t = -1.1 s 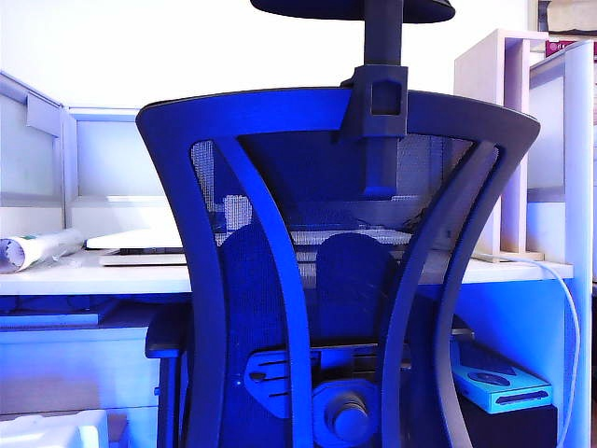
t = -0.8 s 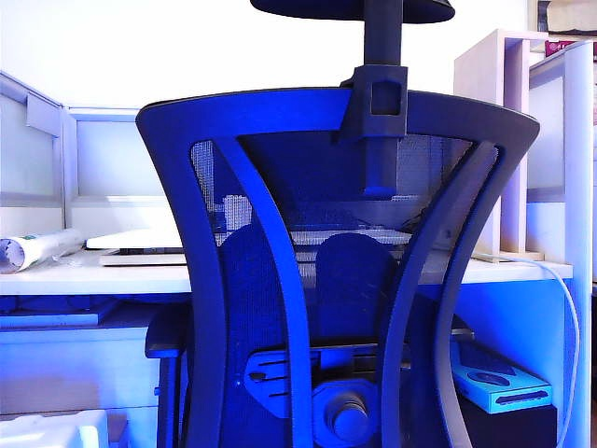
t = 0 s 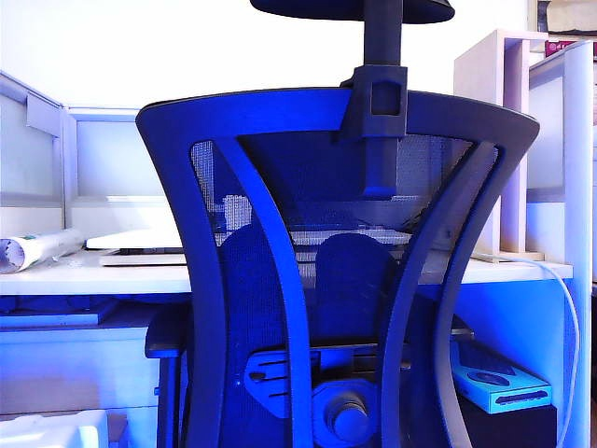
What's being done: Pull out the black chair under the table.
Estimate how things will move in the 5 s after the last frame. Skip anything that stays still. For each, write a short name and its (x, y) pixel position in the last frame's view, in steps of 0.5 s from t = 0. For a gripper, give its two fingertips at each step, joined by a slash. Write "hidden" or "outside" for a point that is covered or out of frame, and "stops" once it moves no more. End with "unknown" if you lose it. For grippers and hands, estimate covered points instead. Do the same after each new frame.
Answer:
robot's right gripper: outside outside outside outside outside outside outside/(444, 34) outside/(401, 27) (359, 3)/(383, 22) outside/(387, 15) outside

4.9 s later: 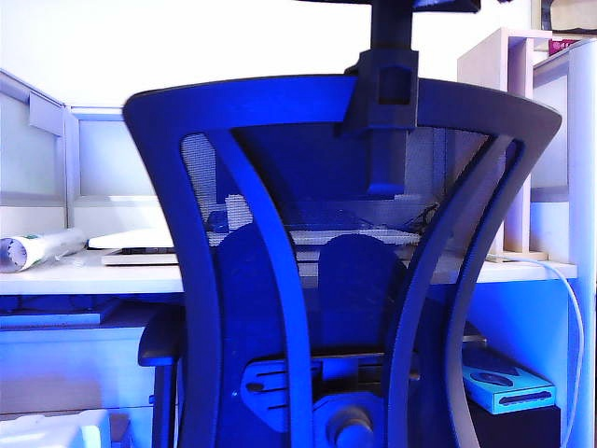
black mesh office chair: (340, 254) (346, 251) (358, 247) (363, 245) (367, 245) (377, 245) (391, 245) stops
robot's right gripper: outside/(388, 2) outside outside outside outside outside outside outside outside outside outside

